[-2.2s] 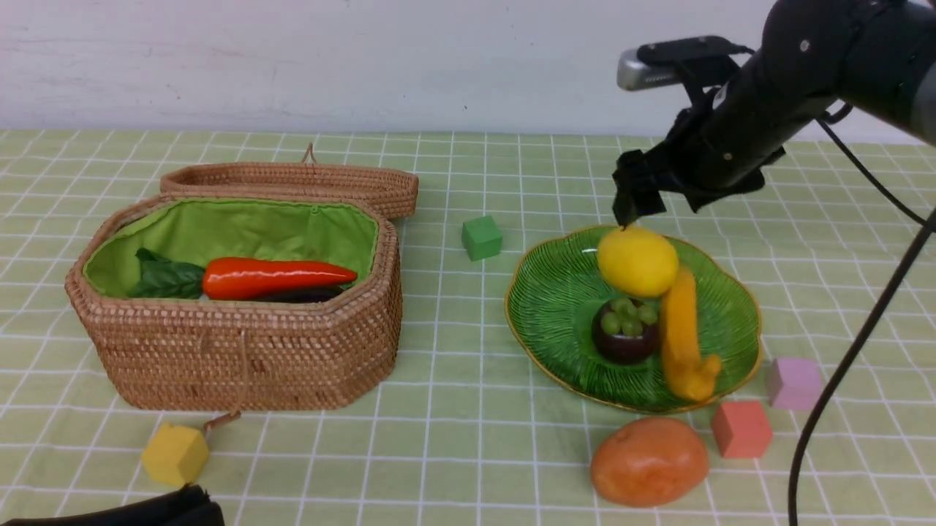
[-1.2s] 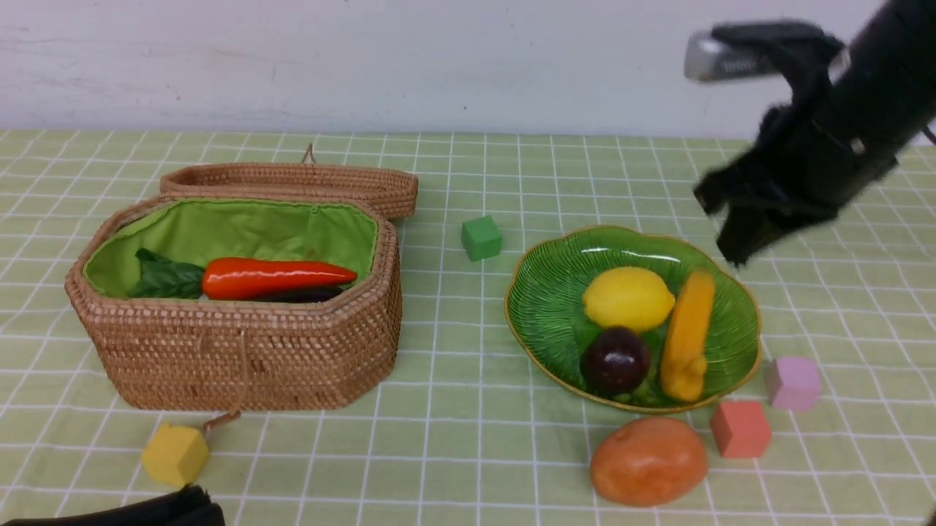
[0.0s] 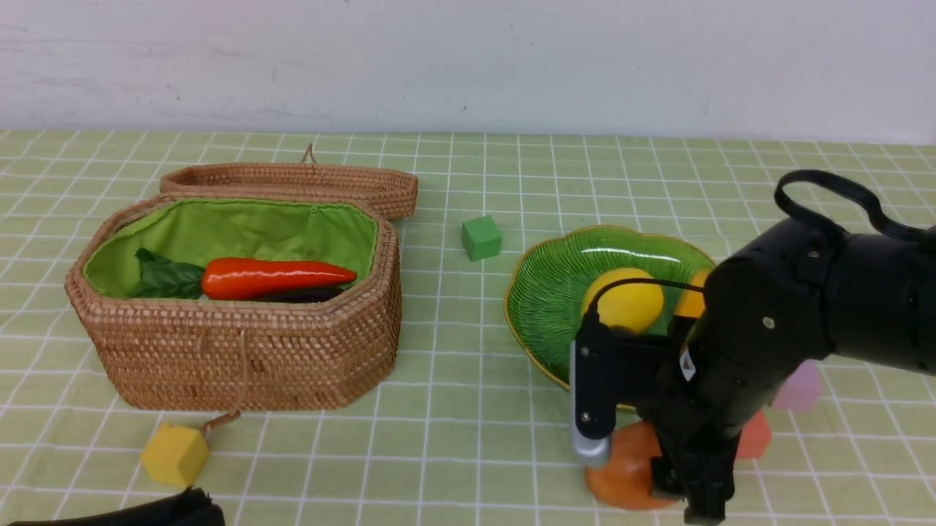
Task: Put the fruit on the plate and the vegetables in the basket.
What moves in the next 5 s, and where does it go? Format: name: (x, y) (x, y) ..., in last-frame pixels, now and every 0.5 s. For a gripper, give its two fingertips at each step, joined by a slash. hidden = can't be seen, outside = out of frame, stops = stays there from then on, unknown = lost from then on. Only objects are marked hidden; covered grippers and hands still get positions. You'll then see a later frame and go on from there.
orange-brown potato: (643, 466) (628, 501) (624, 512) (623, 516) (562, 447) (427, 296) (289, 186) (252, 245) (234, 301) stops
robot's left gripper: (208, 513)/(218, 525) (208, 513)/(218, 525) (208, 513)/outside (208, 512)/outside (208, 513)/outside (207, 512)/(219, 525) (207, 511)/(219, 525) (207, 511)/(219, 525) (195, 492)/(209, 507) (183, 472)/(192, 480) (169, 451)/(169, 451)
robot's right gripper: (660, 495)/(654, 427) outside/(645, 471) outside/(631, 479) outside/(641, 499) outside/(638, 515) (403, 300)/(447, 258) (260, 202)/(303, 159) (261, 230)/(303, 169) (441, 156)/(450, 148) (639, 242)/(641, 241) outside

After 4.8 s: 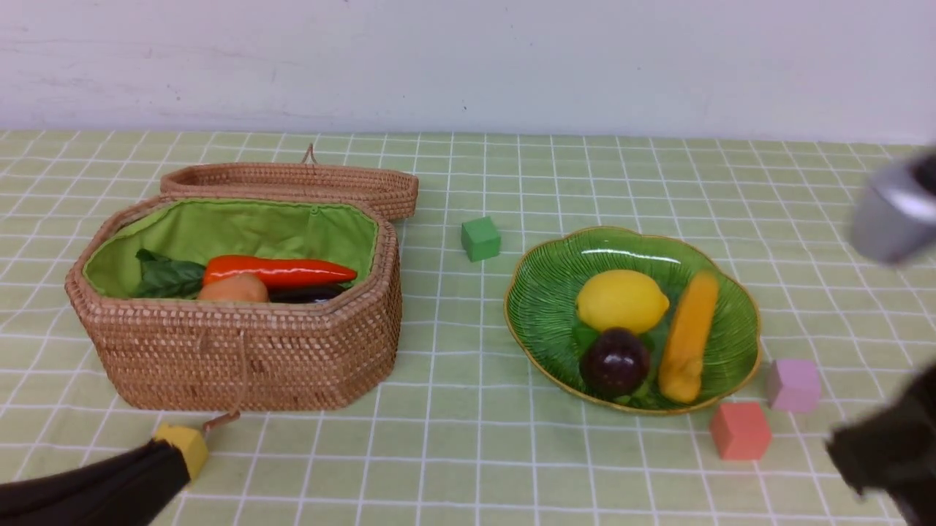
robot's left gripper: (181, 467)/(181, 467) (168, 450)/(169, 451) (168, 450)/(168, 450) (168, 450)/(168, 450) (168, 450)/(169, 451) (168, 450)/(169, 451) (59, 411)/(59, 411) outside stops
robot's right gripper: (830, 447)/(832, 446) outside outside outside outside outside stops

